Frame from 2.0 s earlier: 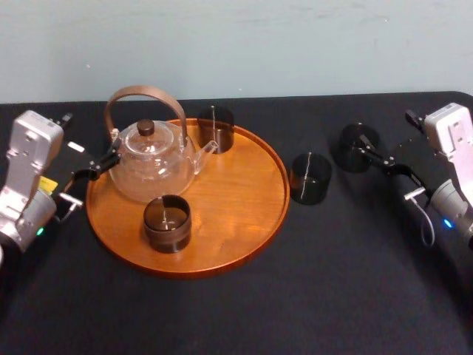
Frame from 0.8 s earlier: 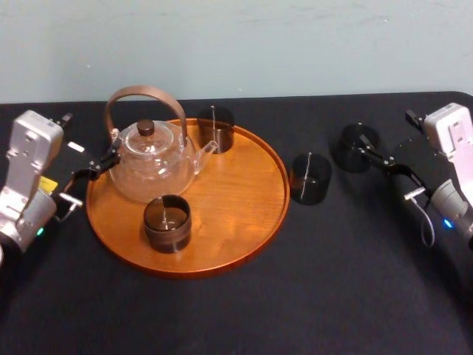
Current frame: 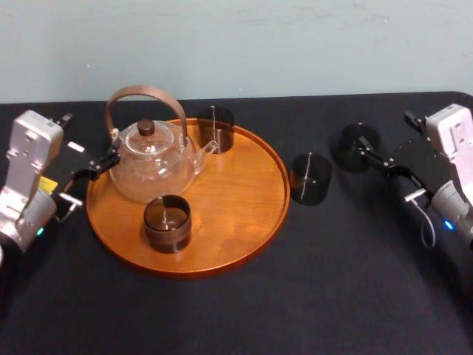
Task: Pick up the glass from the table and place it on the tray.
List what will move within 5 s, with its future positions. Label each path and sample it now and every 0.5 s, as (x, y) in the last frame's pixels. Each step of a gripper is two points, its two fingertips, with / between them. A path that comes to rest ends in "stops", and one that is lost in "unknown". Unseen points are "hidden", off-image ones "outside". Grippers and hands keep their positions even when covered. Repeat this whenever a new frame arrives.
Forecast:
robot's right gripper: (365, 142)/(406, 120) (345, 156)/(386, 133) (316, 181)/(354, 156) (312, 195)/(349, 171) (310, 202)/(345, 180) (310, 198)/(345, 177) (300, 190)/(334, 169) (293, 184)/(325, 164) (289, 184)/(321, 164) stops

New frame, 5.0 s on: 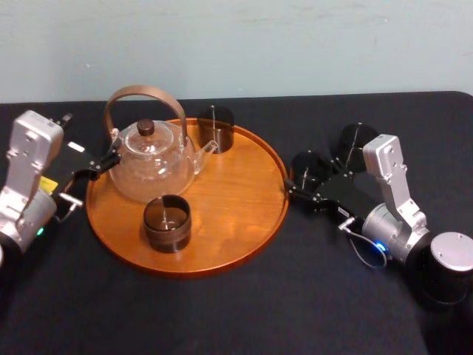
smoky glass cup: (310, 176) (310, 177) (312, 167) (296, 160) (269, 173) (244, 184) (233, 191) (226, 200) (224, 204) stops
robot's right gripper: (287, 183)/(318, 162) (288, 181)/(317, 163) (291, 173)/(320, 154) (273, 169)/(302, 147) (240, 183)/(268, 158) (223, 194)/(250, 167) (211, 201)/(238, 174) (205, 210)/(231, 183) (203, 215)/(229, 188) (202, 215)/(228, 188) (205, 216)/(233, 186)

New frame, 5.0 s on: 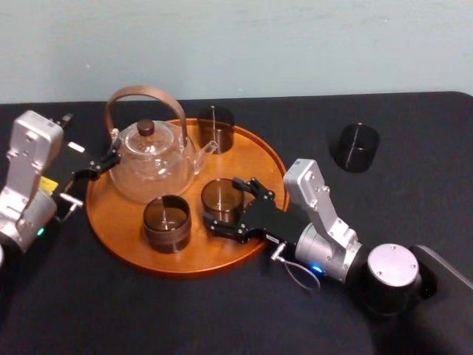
robot's right gripper: (205, 216)/(233, 186) (215, 218)/(244, 187) (252, 211)/(284, 182) (313, 184)/(348, 163) (342, 177)/(378, 162) (361, 169)/(398, 158) (358, 160)/(394, 148) (347, 155)/(382, 143) (344, 150)/(379, 139) (341, 146)/(375, 135) (339, 144)/(372, 134)

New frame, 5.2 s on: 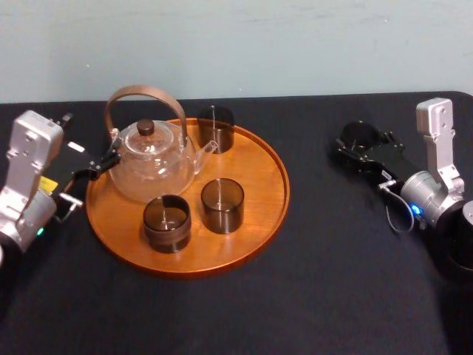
smoky glass cup: (359, 146) (360, 146) (360, 146) (360, 146) (360, 146) (360, 146) (356, 145) (341, 141) (312, 143) (284, 144) (258, 147)
robot's right gripper: (339, 144)/(372, 134) (340, 144)/(371, 135) (340, 144)/(371, 135) (340, 144)/(371, 135) (340, 144)/(371, 135) (340, 144)/(371, 135) (337, 145)/(367, 136) (323, 139)/(353, 127) (295, 138)/(324, 124) (261, 145)/(289, 127) (239, 150)/(266, 132)

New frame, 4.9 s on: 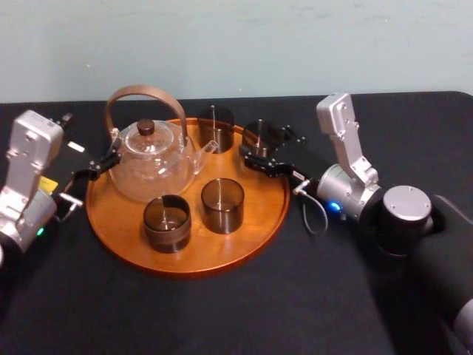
smoky glass cup: (261, 146) (248, 152) (245, 156) (245, 158) (243, 159) (244, 158) (245, 158) (244, 159) stops
robot's right gripper: (242, 149)/(269, 131) (230, 155)/(257, 136) (227, 160)/(254, 141) (227, 162)/(253, 143) (225, 164)/(251, 146) (225, 168)/(251, 149) (230, 167)/(258, 146) (230, 163)/(259, 141) (230, 166)/(259, 142) (238, 167)/(266, 143) (242, 167)/(270, 142)

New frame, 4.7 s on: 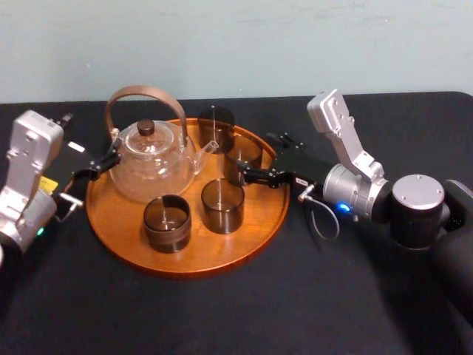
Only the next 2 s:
robot's right gripper: (239, 166)/(268, 142) (246, 169)/(275, 144) (265, 169)/(295, 143) (304, 159)/(337, 136) (333, 150)/(368, 131)

